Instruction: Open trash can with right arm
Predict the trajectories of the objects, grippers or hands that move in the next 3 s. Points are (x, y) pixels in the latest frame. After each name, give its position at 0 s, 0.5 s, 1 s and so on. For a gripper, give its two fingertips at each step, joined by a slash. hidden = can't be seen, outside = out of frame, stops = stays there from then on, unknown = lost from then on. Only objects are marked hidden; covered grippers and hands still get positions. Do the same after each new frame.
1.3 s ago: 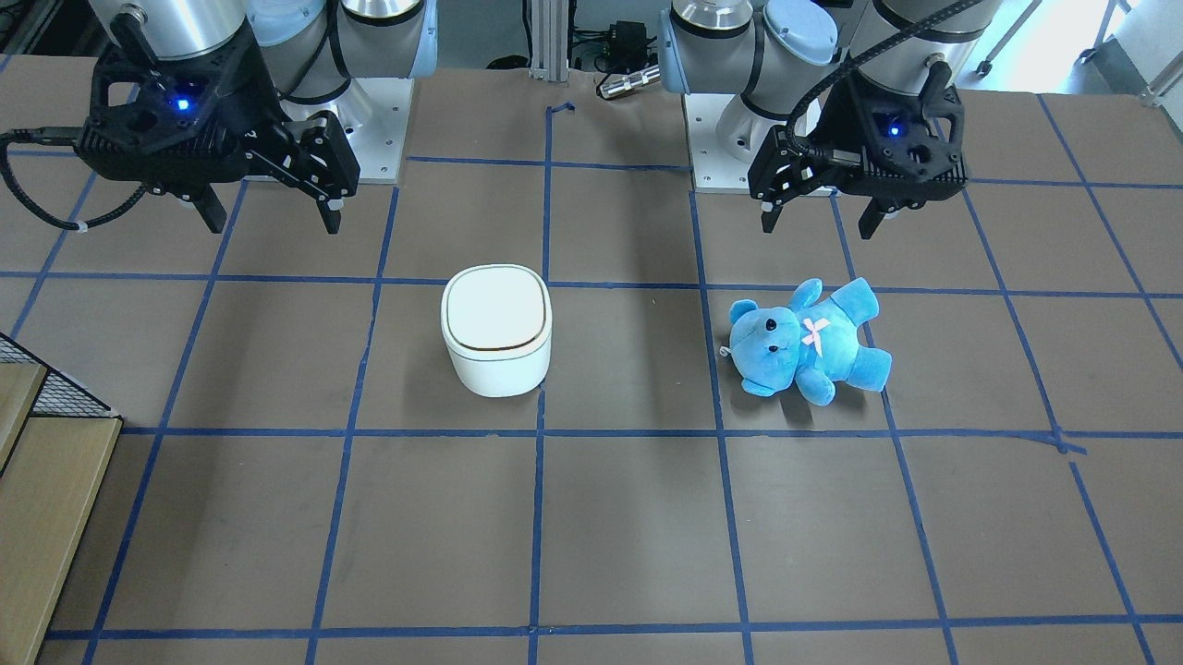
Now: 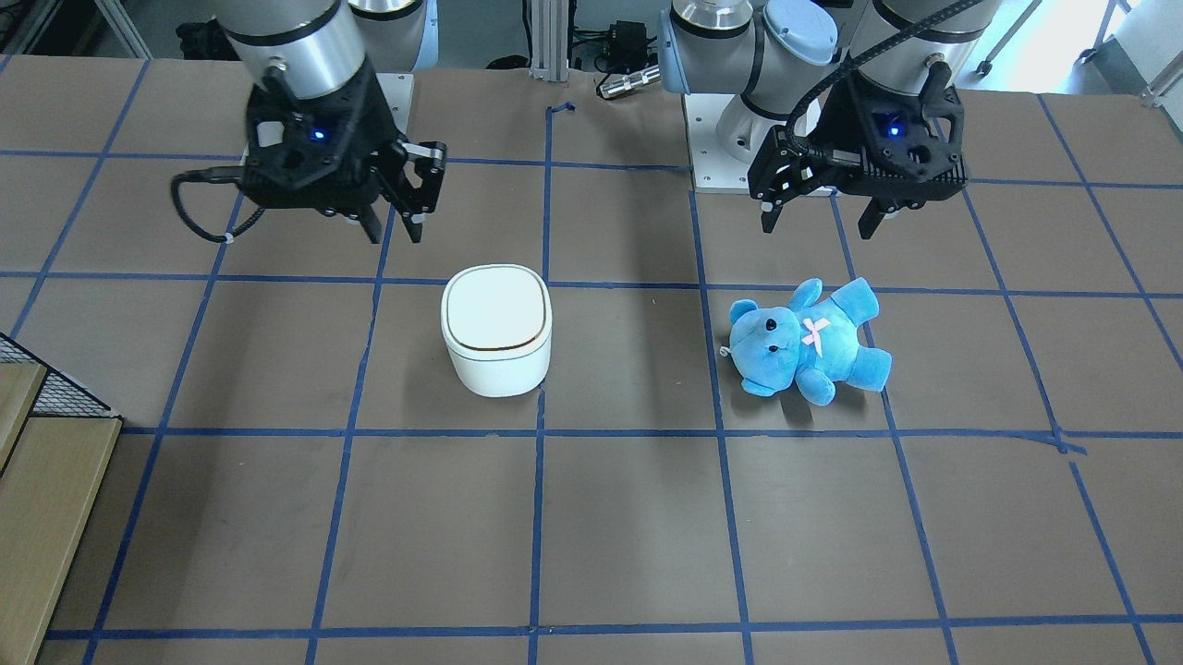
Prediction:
white trash can lid: (495, 307) (495, 307) (498, 304) (505, 297) (513, 289) stops
robot's right gripper: (416, 235)/(368, 236) (480, 265)/(480, 265) (473, 282)/(473, 282) (474, 289)/(472, 289) (476, 259)/(423, 259) (375, 225)/(277, 221) (356, 230)/(255, 225)

